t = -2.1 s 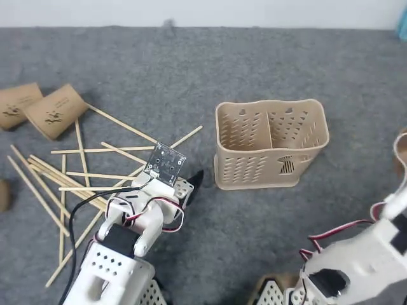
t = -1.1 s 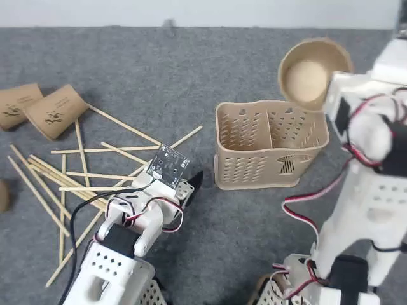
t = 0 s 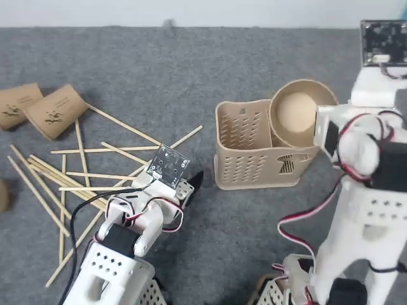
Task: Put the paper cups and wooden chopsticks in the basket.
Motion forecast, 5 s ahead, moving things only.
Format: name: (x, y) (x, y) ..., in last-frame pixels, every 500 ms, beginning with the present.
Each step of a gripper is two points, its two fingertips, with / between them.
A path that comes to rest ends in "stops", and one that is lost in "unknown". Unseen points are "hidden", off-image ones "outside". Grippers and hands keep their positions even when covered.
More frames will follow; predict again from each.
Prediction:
brown paper cup: (303, 116) (299, 123) (296, 127) stops
brown paper cup: (56, 112) (56, 112) (56, 112) (56, 112) (56, 112) (56, 112) (56, 112) (56, 111) (58, 104) (59, 97) hidden
brown paper cup: (17, 106) (17, 106) (17, 106) (17, 106) (17, 106) (17, 106) (17, 106) (16, 105) (12, 102) (5, 98) (3, 87)
left gripper: (198, 169)/(203, 170) (198, 169)/(203, 170) (182, 165)/(191, 166) (140, 154)/(159, 154) (101, 144)/(128, 142) (72, 139)/(96, 133) (43, 133)/(65, 123) (27, 129)/(47, 117) (37, 122)/(53, 112) (47, 112)/(60, 105) (51, 109)/(58, 105)
right gripper: (321, 123)/(328, 125) (317, 126)/(328, 127) (315, 134)/(327, 135) (312, 152)/(325, 153) (309, 168)/(322, 168) (305, 176)/(315, 175) (300, 183)/(308, 182) (298, 188)/(304, 186) stops

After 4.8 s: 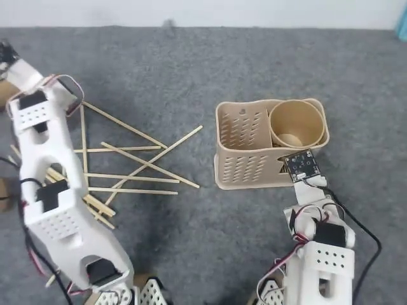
brown paper cup: hidden hidden (72, 139) (104, 145) (121, 132) (149, 119) (181, 88) (270, 66) (301, 98) (303, 118) (298, 122)
brown paper cup: (4, 94) (3, 79) (2, 67) (2, 70) (2, 75) (3, 79) stops
left gripper: (50, 109)/(57, 104) (57, 114)/(63, 110) (66, 121)/(71, 118) (108, 127)/(114, 127) (134, 122)/(139, 123) (164, 111)/(169, 113) (201, 88)/(207, 89) (285, 84)/(289, 88) (303, 118)/(306, 122) (299, 133)/(306, 140) (280, 116)/(294, 129)
right gripper: (298, 188)/(304, 186) (298, 188)/(304, 186) (298, 188)/(304, 186) (298, 188)/(304, 186) (298, 188)/(304, 186) (329, 189)/(336, 189) stops

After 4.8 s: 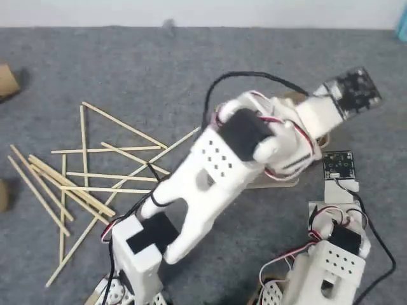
brown paper cup: (3, 82) (3, 82) hidden (3, 82) (3, 82) (3, 82) (3, 82) (1, 75) (1, 70) (2, 73) (2, 77)
left gripper: (291, 130)/(303, 141) (263, 95)/(282, 111) (97, 90)/(121, 91) (0, 94)/(11, 84) outside outside outside outside outside outside outside

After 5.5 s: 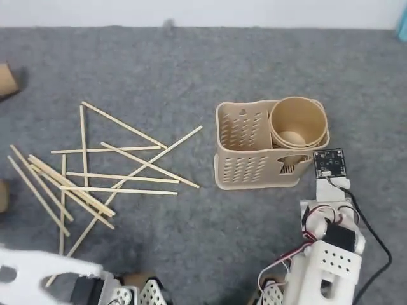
brown paper cup: (3, 81) (4, 90) (5, 99) (11, 113) (11, 113) (11, 113) (11, 112) (12, 111) (15, 105) (19, 97) (13, 83)
left gripper: outside outside outside outside outside outside outside outside (1, 113)/(13, 104) (7, 101)/(15, 94) (5, 83)/(11, 79)

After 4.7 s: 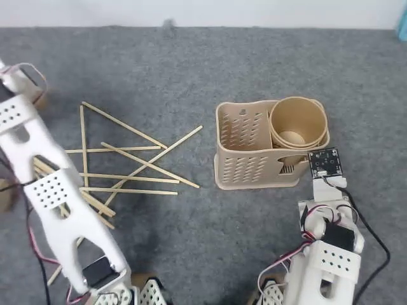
brown paper cup: (20, 93) (20, 86) (58, 89) (128, 88) (203, 94) (278, 100) (294, 107) (295, 113) (296, 119) stops
left gripper: (11, 93)/(17, 88) (12, 81)/(17, 78) (50, 77)/(56, 75) (124, 80)/(130, 81) (201, 93)/(206, 95) (277, 107)/(282, 110) (294, 117)/(299, 121) (297, 127)/(301, 132) (299, 137)/(303, 142) (298, 133)/(303, 138) (298, 130)/(303, 133)
right gripper: (318, 186)/(324, 186) (318, 186)/(324, 186) (319, 186)/(325, 186) (320, 187)/(326, 186) (320, 187)/(326, 186) (319, 187)/(326, 186) (323, 188)/(329, 187) (328, 189)/(334, 189) (333, 190)/(339, 190) stops

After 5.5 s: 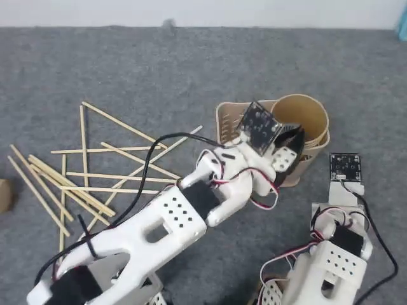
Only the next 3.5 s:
left gripper: (297, 126)/(303, 128) (294, 131)/(300, 133) (209, 149)/(215, 148) (105, 172)/(110, 164) (0, 194)/(5, 181) outside outside outside
right gripper: (333, 190)/(339, 190) (333, 190)/(339, 190) (330, 190)/(337, 189) (327, 189)/(334, 189) (324, 189)/(331, 188) (324, 189)/(331, 188) (323, 188)/(329, 188) (318, 188)/(325, 187)

